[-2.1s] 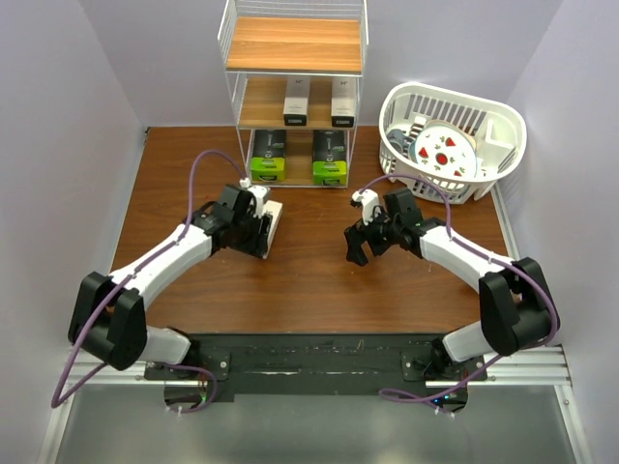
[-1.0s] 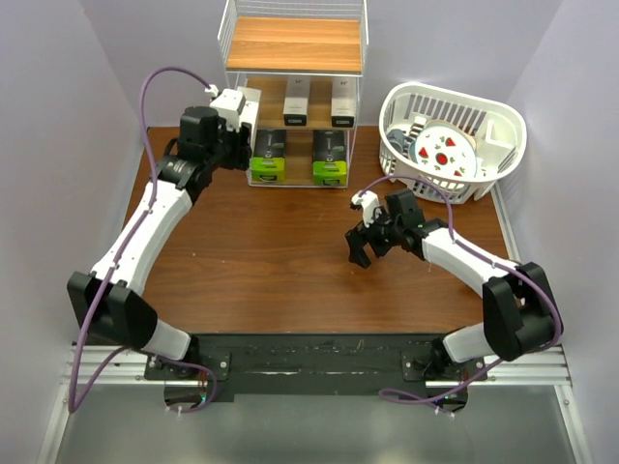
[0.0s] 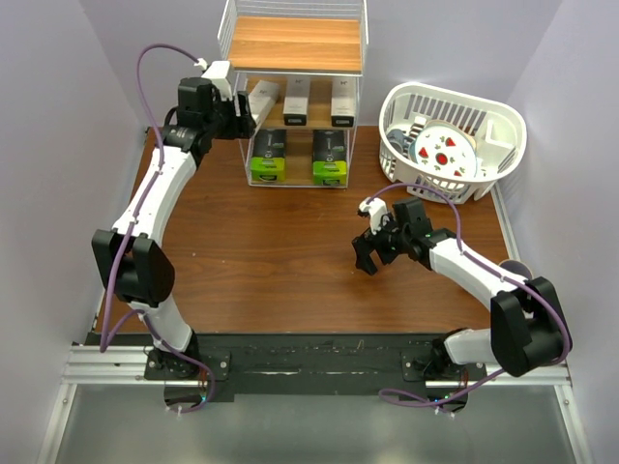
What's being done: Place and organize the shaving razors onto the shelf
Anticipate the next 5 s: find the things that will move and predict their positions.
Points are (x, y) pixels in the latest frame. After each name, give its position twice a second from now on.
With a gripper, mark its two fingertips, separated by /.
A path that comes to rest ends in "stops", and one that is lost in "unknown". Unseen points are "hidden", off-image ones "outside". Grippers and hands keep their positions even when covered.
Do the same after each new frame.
robot's left gripper: (230, 123)/(253, 124) (225, 124)/(251, 125) (231, 121)/(255, 123) (236, 124)/(261, 128) (234, 125)/(254, 126) (234, 122)/(256, 122) (224, 130)/(253, 130) (229, 140)/(248, 143) (218, 131)/(219, 131) (221, 123)/(223, 123) (233, 125)/(236, 126)
robot's right gripper: (356, 265)/(377, 245) (356, 265)/(377, 245) (356, 267)/(376, 247) (356, 266)/(376, 246) (357, 268)/(377, 248) (357, 268)/(377, 249) (357, 268)/(377, 249) (355, 263)/(374, 245) (315, 159)/(315, 158) (287, 153)/(287, 153) (279, 132)/(280, 132)

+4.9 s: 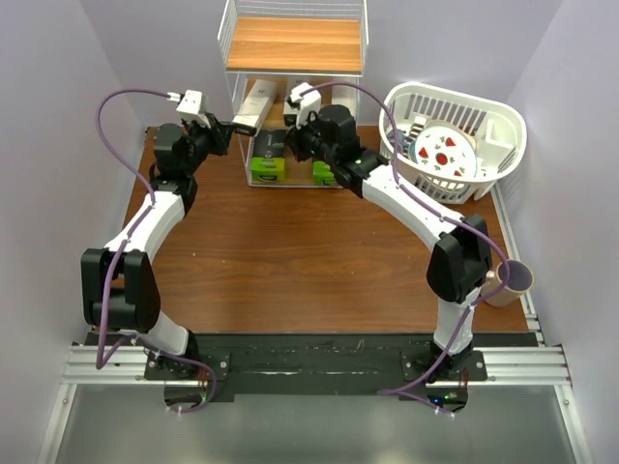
robot's left gripper: (231, 124)/(234, 125) (230, 124)/(231, 124) (230, 127)/(232, 127) (234, 124)/(236, 124) (237, 124)/(238, 124) (236, 125)/(238, 125) (236, 124)/(238, 124) (237, 124)/(238, 124) (234, 128)/(235, 128) (246, 137)/(246, 137) (254, 124)/(254, 124)
robot's right gripper: (285, 138)/(285, 138) (269, 136)/(269, 136) (265, 121)/(265, 121) (262, 128)/(263, 127) (260, 126)/(262, 125) (270, 135)/(272, 134) (272, 122)/(274, 121) (266, 118)/(269, 116) (263, 116)/(268, 113) stops

